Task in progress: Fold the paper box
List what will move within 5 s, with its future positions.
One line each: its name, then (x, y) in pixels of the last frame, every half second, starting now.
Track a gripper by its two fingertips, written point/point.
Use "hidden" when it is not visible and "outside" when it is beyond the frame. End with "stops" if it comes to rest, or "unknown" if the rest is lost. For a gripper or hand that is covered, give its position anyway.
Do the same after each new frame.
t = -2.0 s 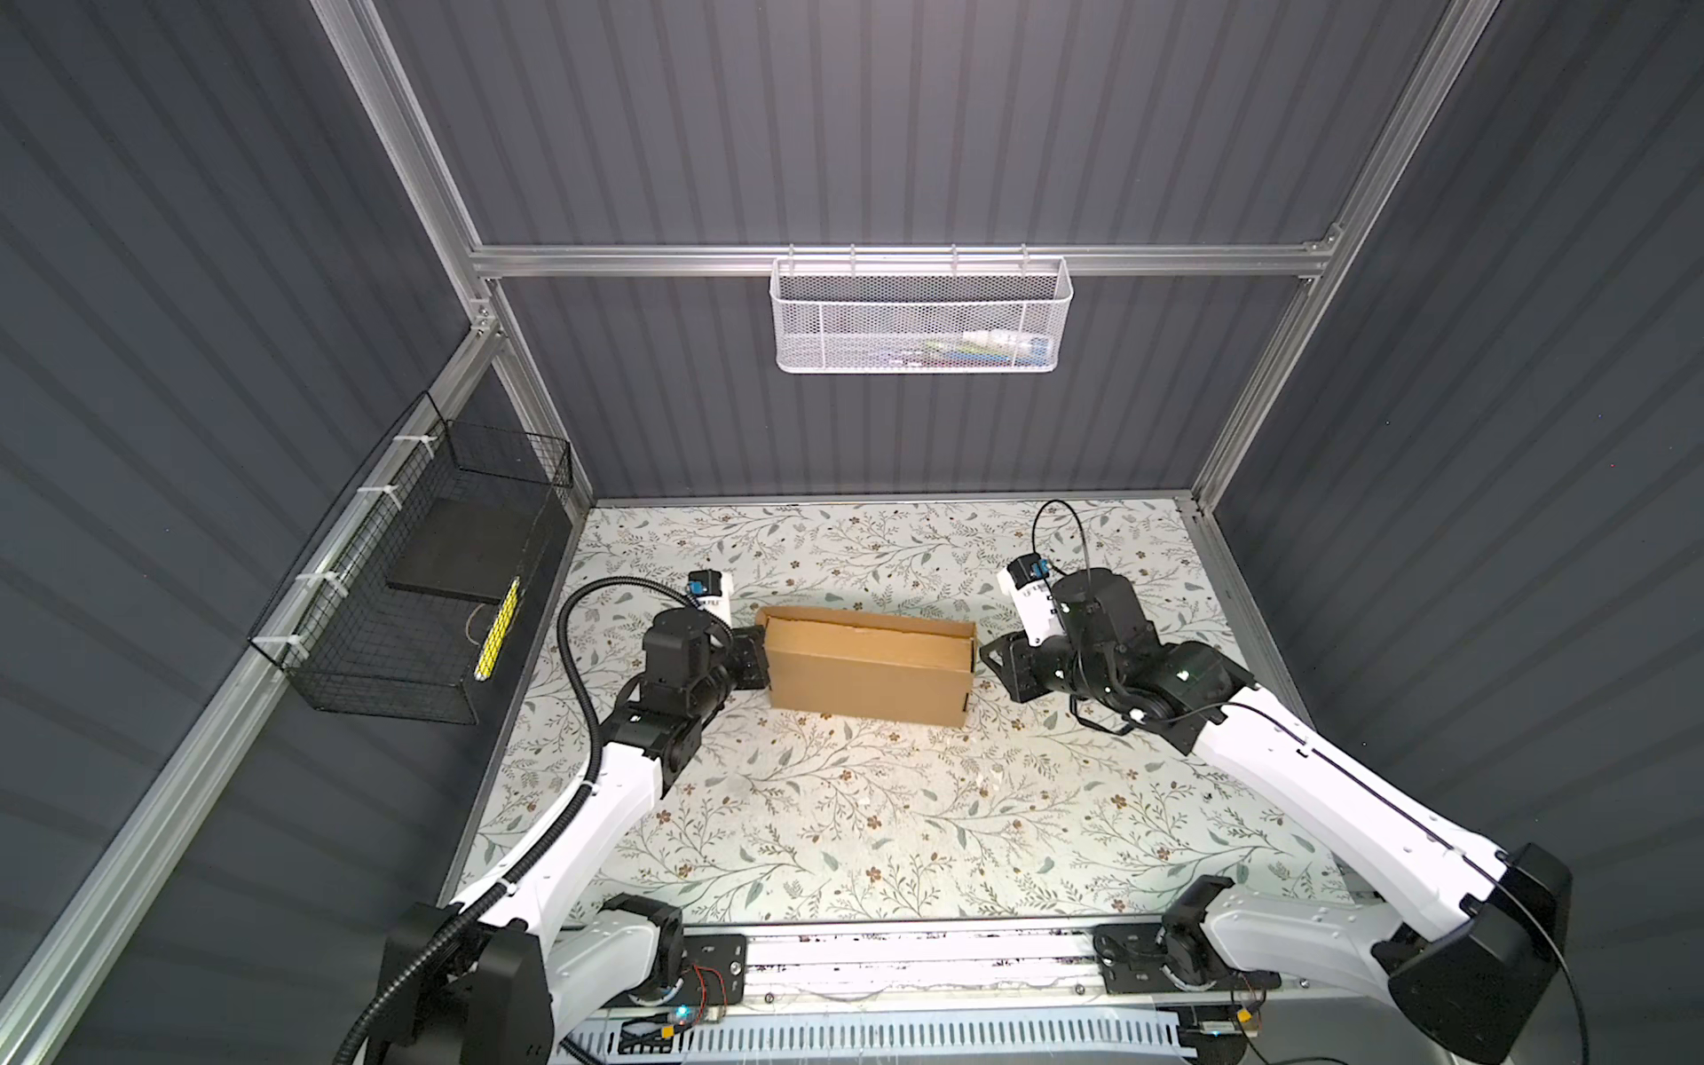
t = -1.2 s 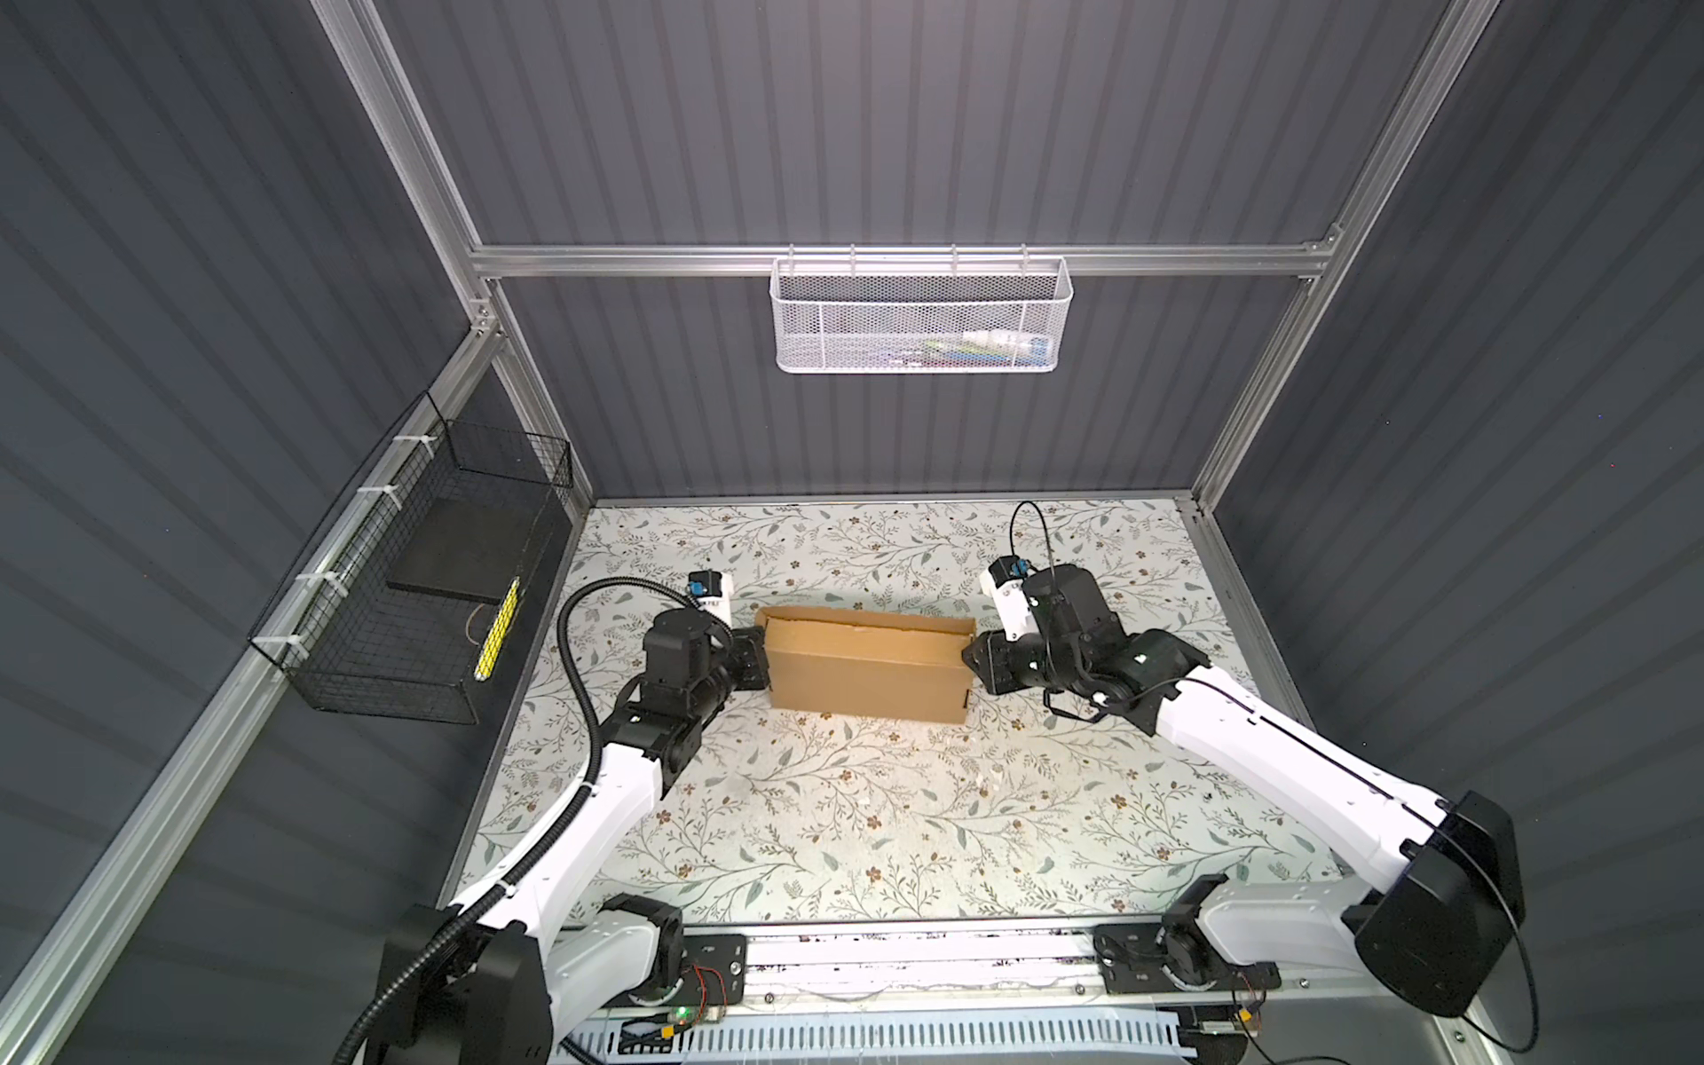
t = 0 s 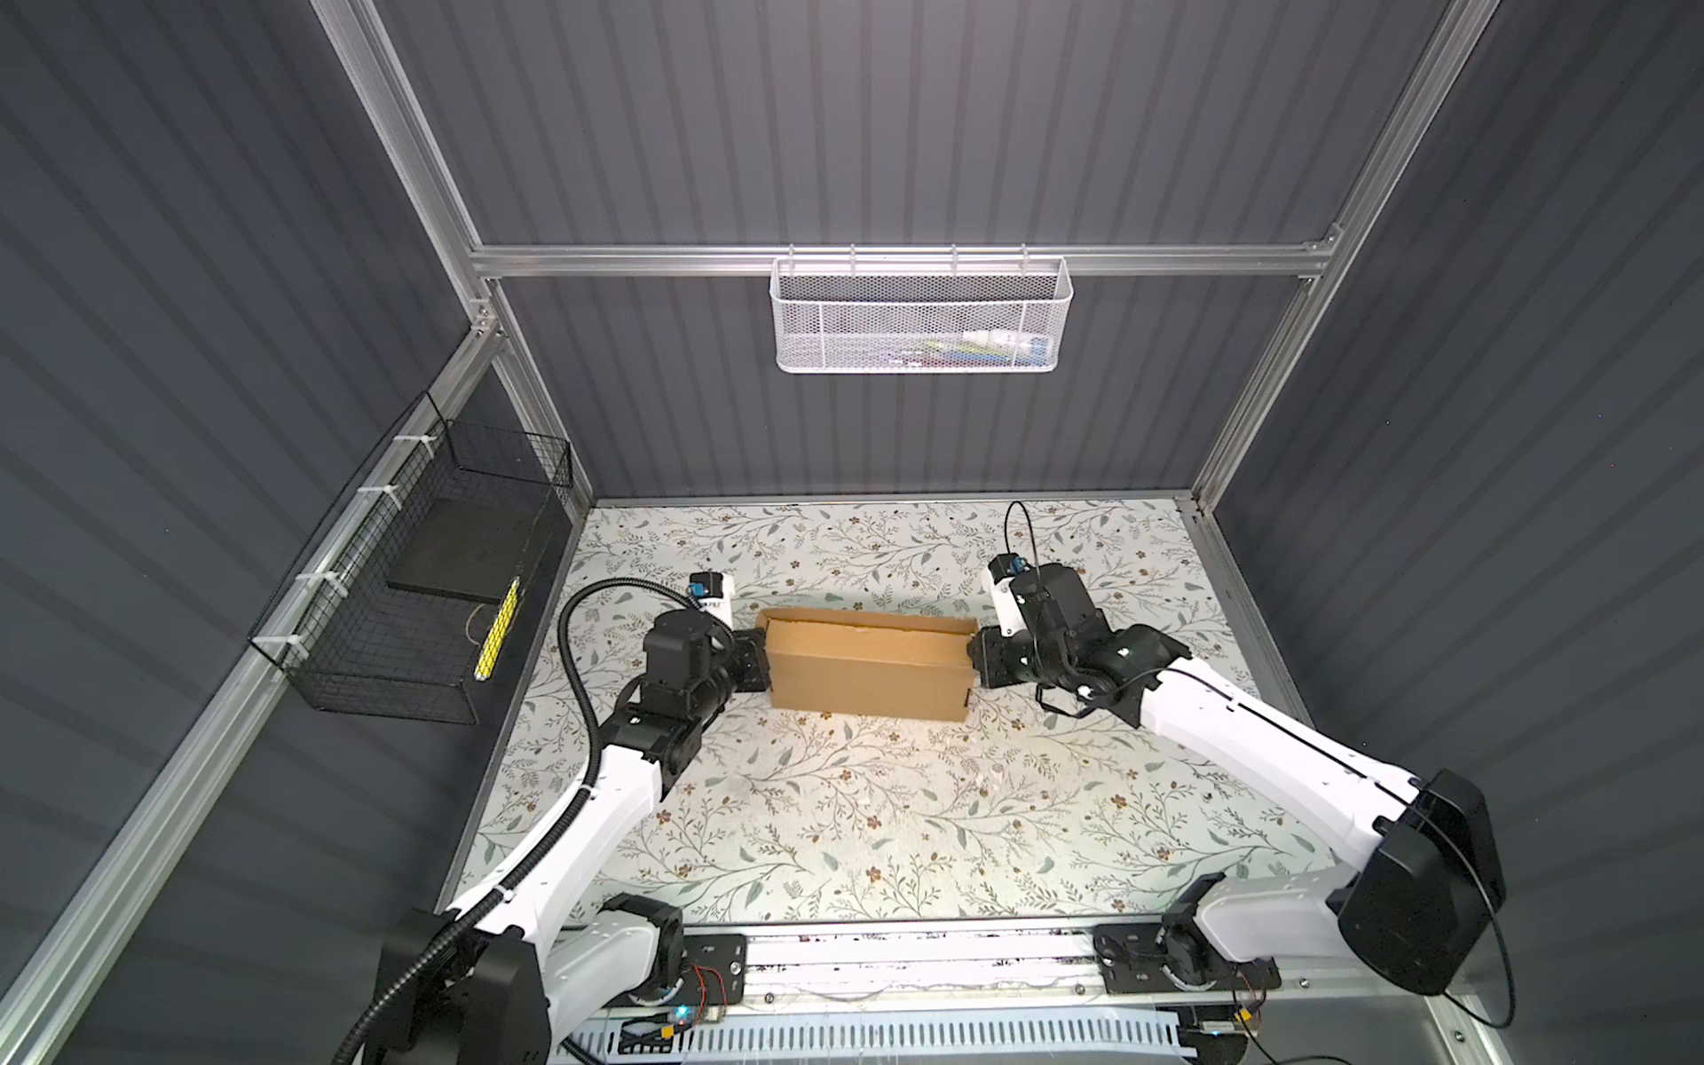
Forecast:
robot's right gripper: (967, 647)/(975, 645) (968, 644)/(972, 643) (966, 640)/(969, 640) (965, 640)/(968, 639) (970, 648)/(974, 647) (973, 643)/(984, 640) (976, 637)/(998, 624) (956, 637)/(976, 614) (930, 662)/(947, 623) (921, 675)/(934, 620) (909, 675)/(917, 620)

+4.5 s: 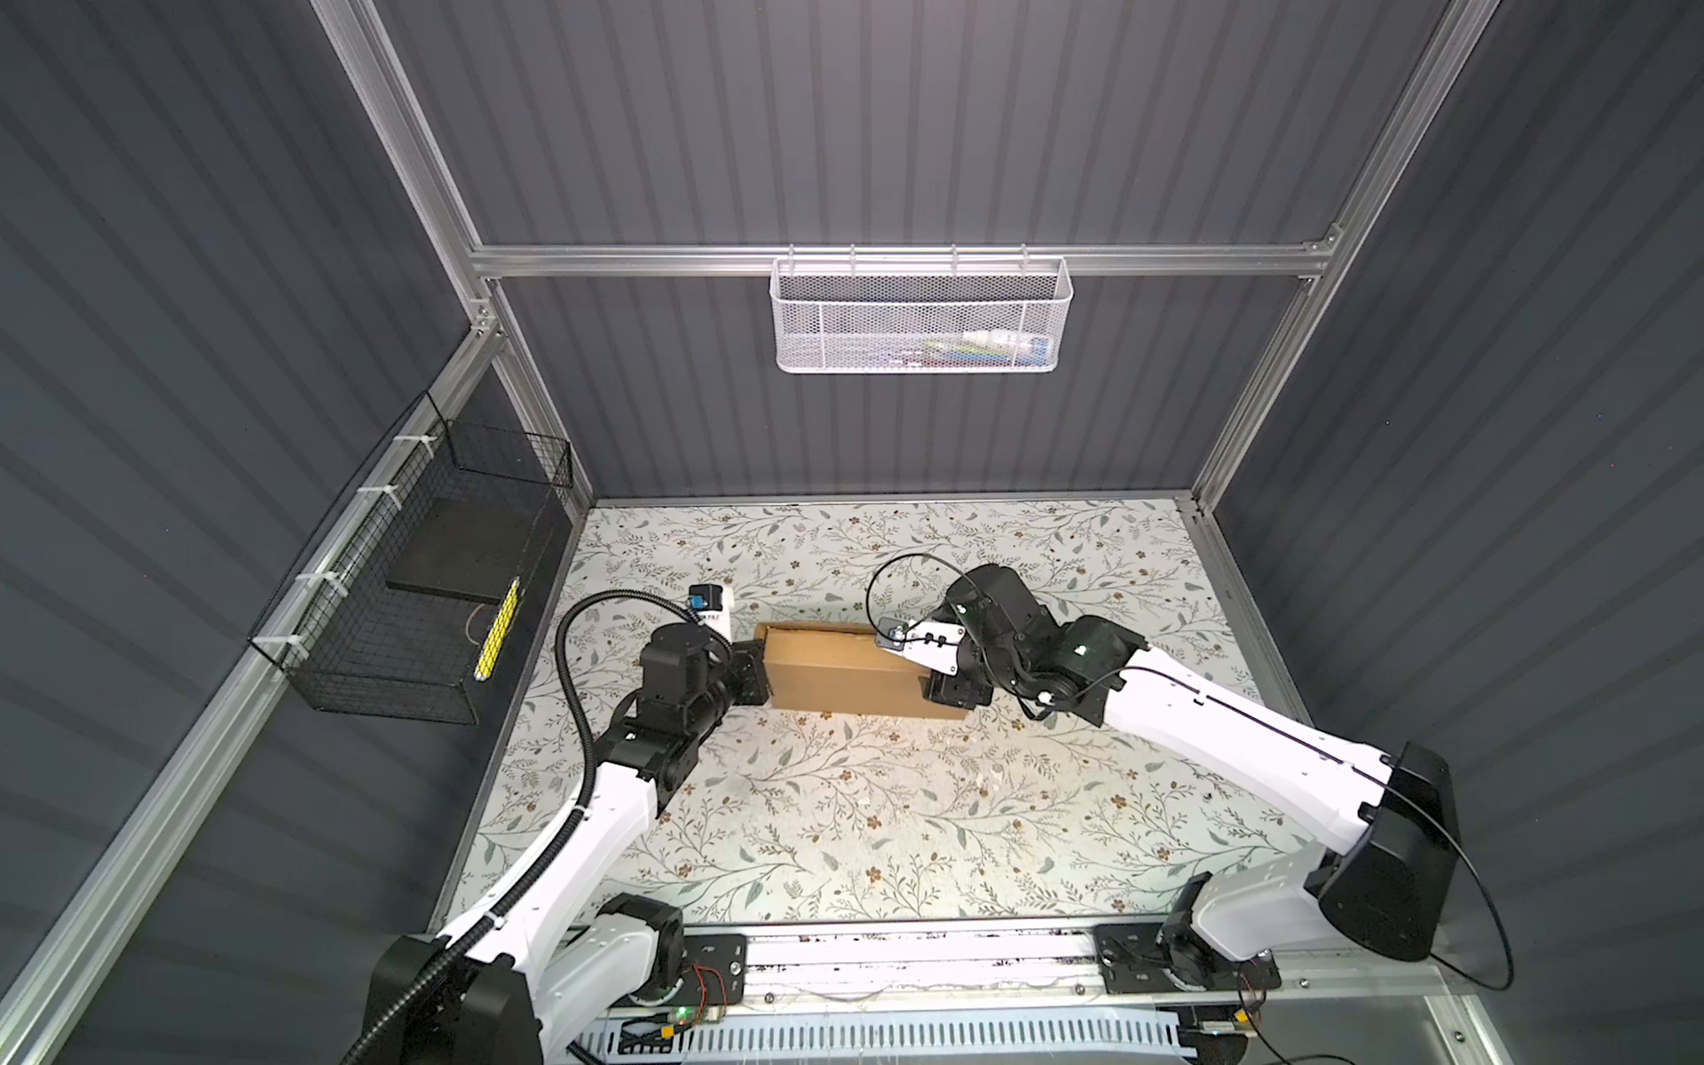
robot's right gripper: (921, 676)/(933, 620) (908, 675)/(916, 620) (898, 678)/(905, 626) (893, 669)/(899, 626) stops

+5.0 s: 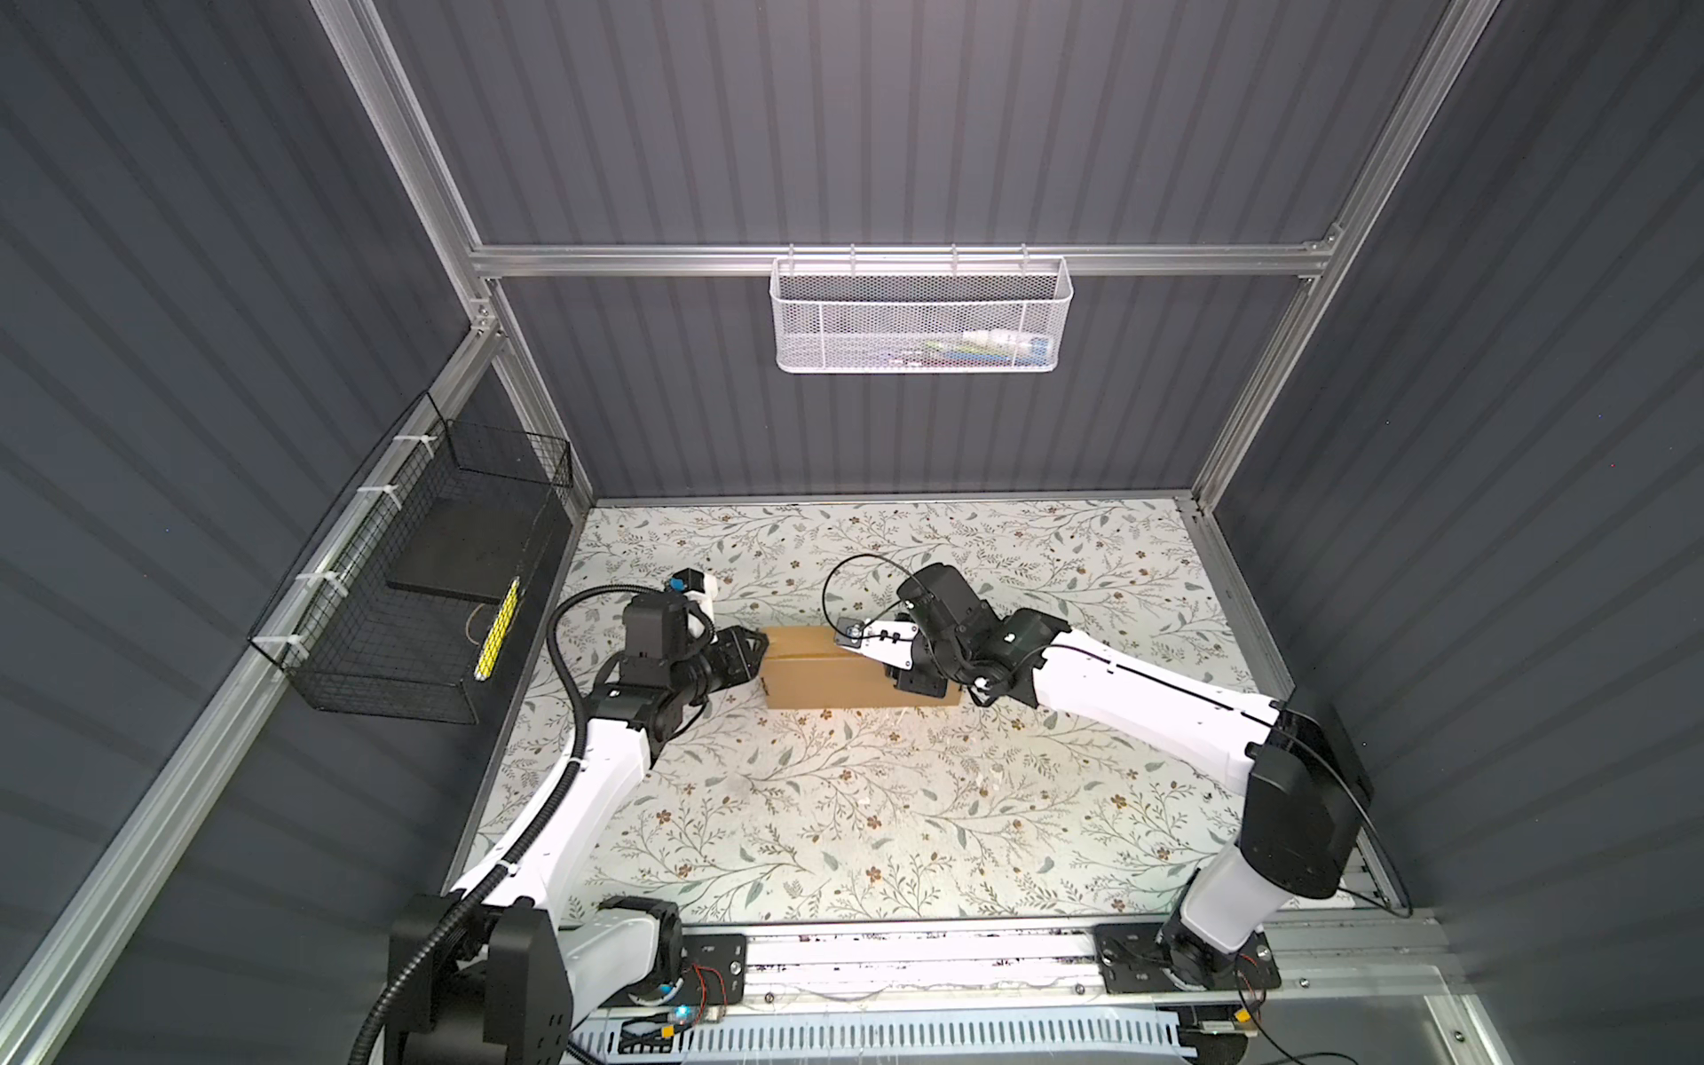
robot's right gripper: (886, 658)/(891, 635) (884, 657)/(889, 635) (884, 654)/(893, 621) (916, 635)/(935, 602) (949, 603)/(976, 582) (960, 602)/(988, 591) (961, 602)/(987, 597) (958, 618)/(978, 616) (956, 631)/(968, 631) stops

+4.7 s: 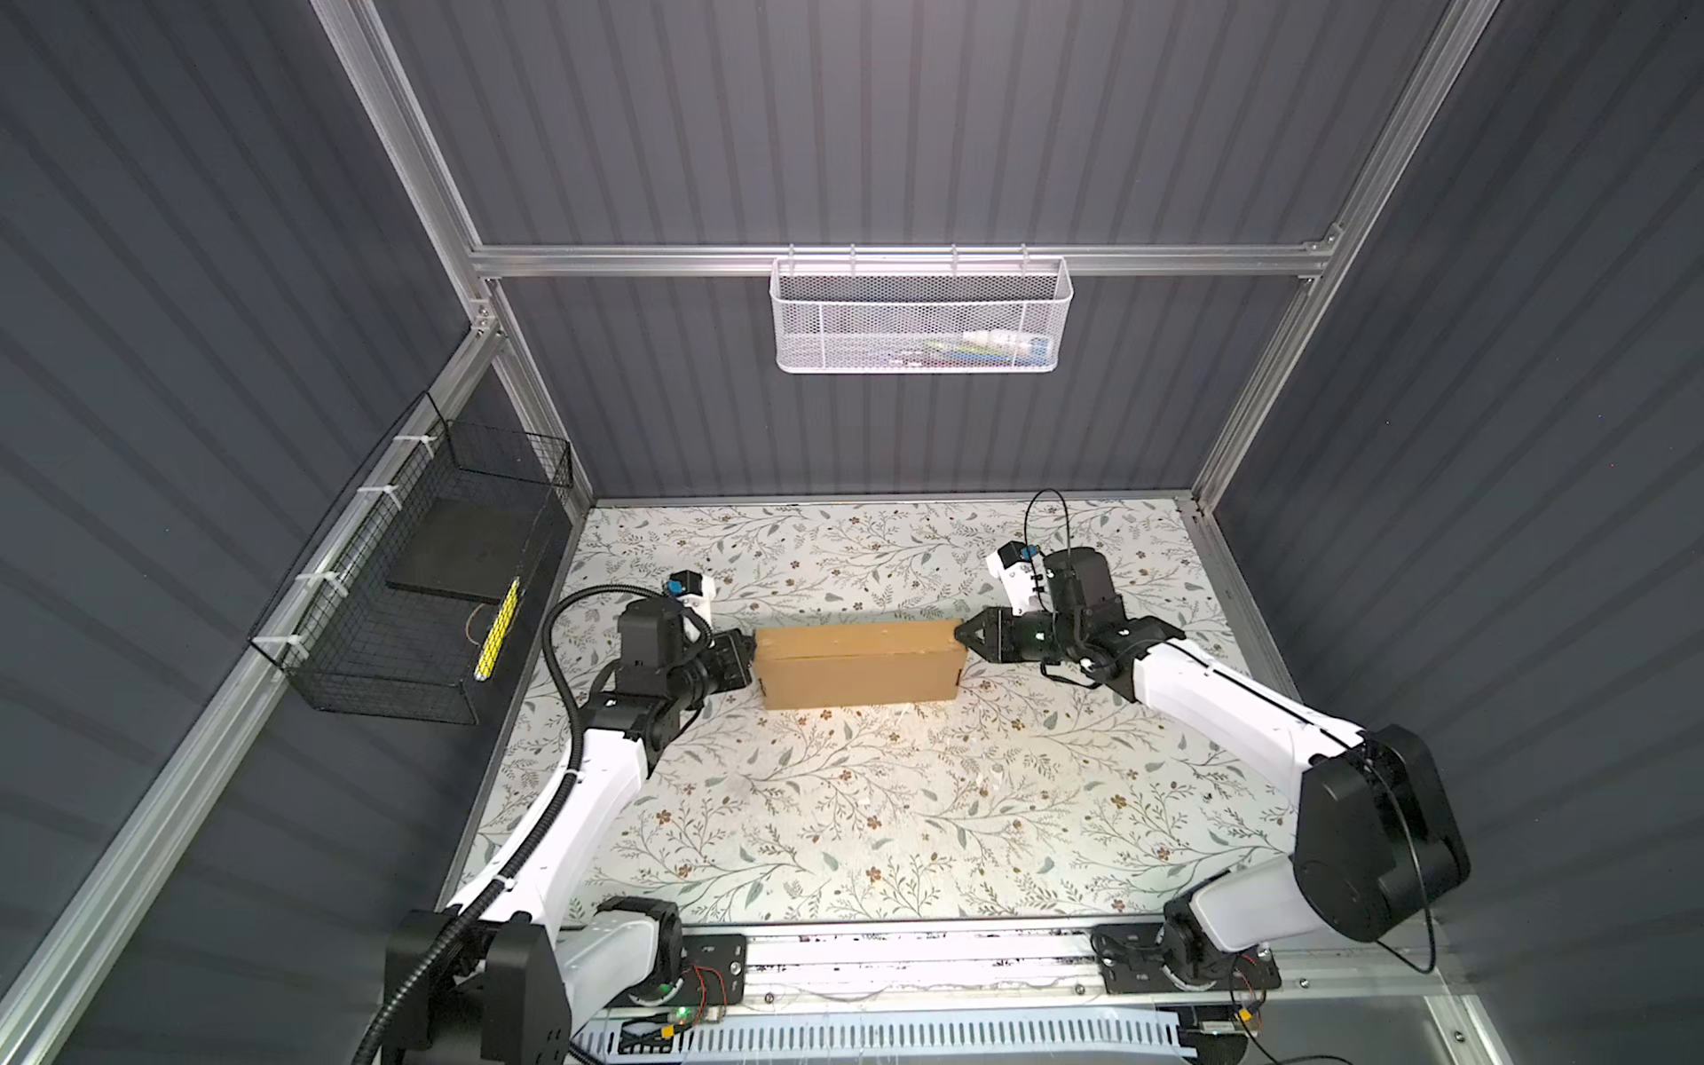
brown cardboard box: (857, 660) (856, 666) (855, 674) (855, 685) (857, 691) stops
robot's left gripper: (752, 644)/(754, 643) (749, 650)/(752, 649) (748, 671)/(751, 670) (746, 701)/(749, 700) (745, 708)/(748, 707) (743, 710)/(746, 709) (733, 714)/(748, 709) (719, 714)/(756, 701) (702, 710)/(761, 690) (689, 703)/(750, 680) (661, 671)/(727, 657)
robot's right gripper: (957, 632)/(965, 632) (954, 637)/(962, 636) (954, 653)/(961, 651) (956, 676)/(963, 674) (957, 684)/(964, 682) (957, 685)/(965, 682) (957, 683)/(969, 679) (969, 676)/(986, 673) (980, 664)/(1005, 662) (988, 649)/(1038, 650) (1015, 632)/(1069, 639)

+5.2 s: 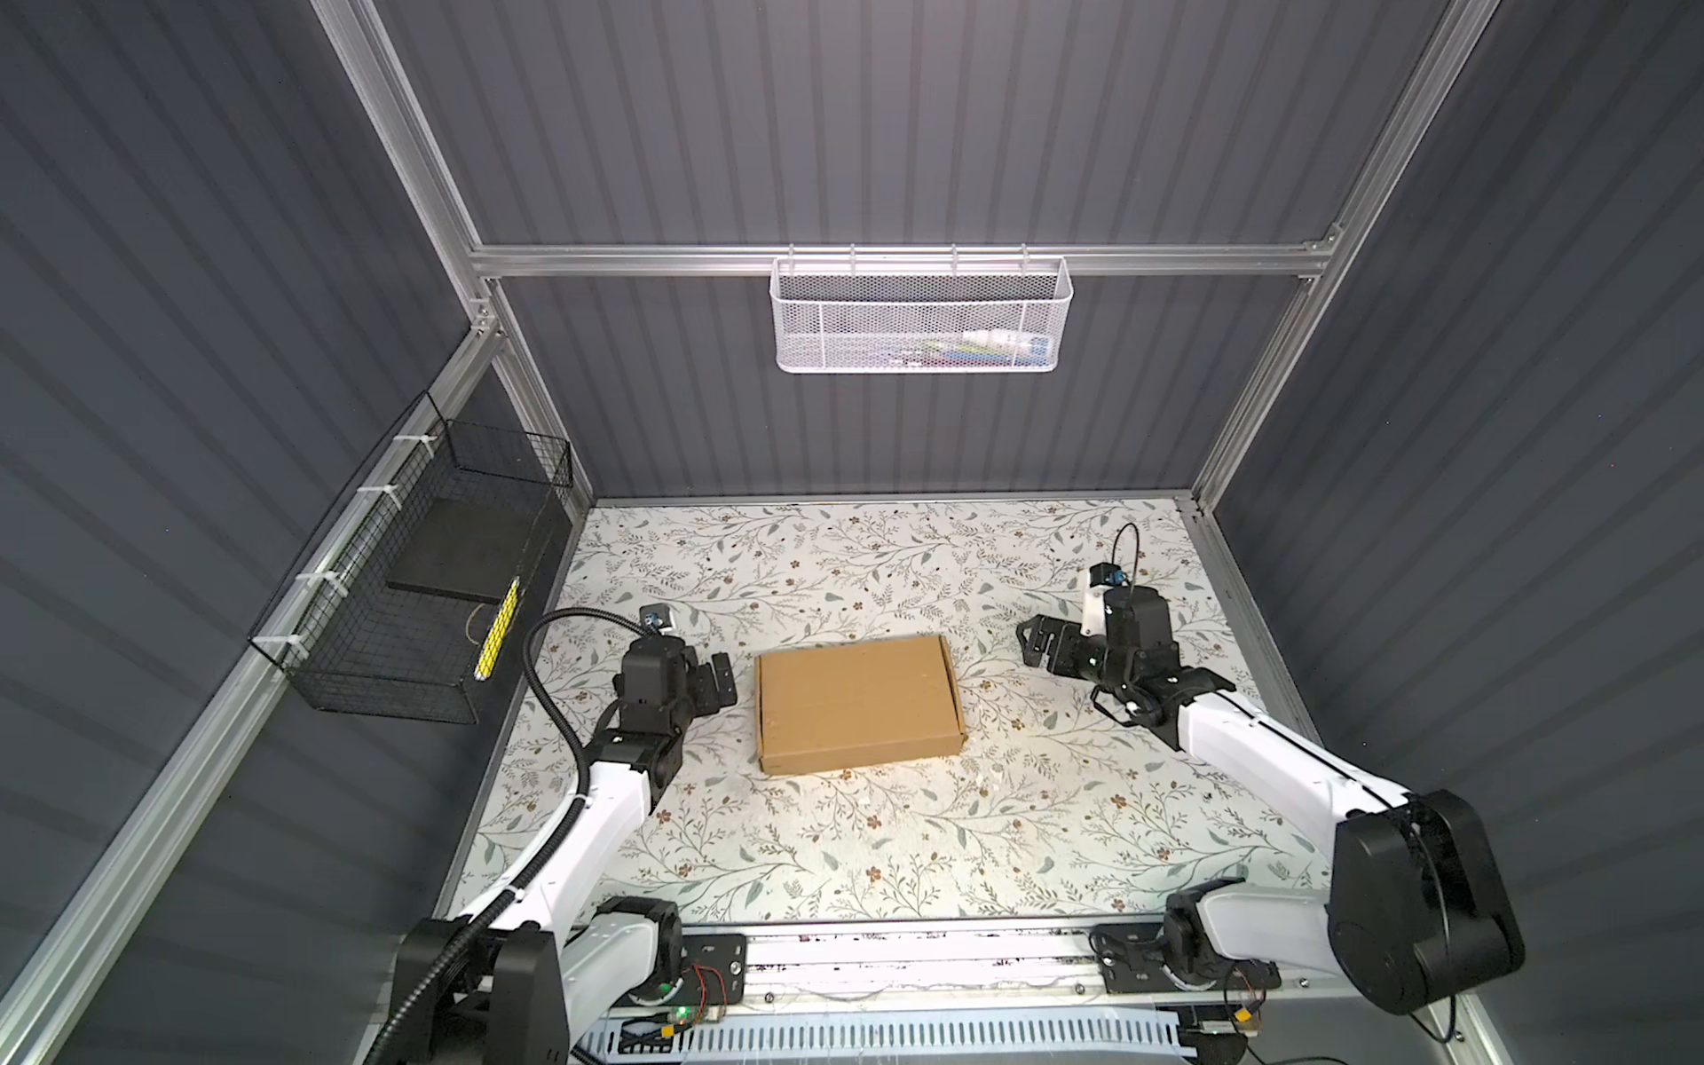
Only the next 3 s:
robot's right gripper: (1023, 625)/(1078, 633) (1058, 594)/(1121, 599) (1091, 591)/(1163, 594) (1115, 609)/(1187, 617) (1128, 614)/(1199, 625) stops

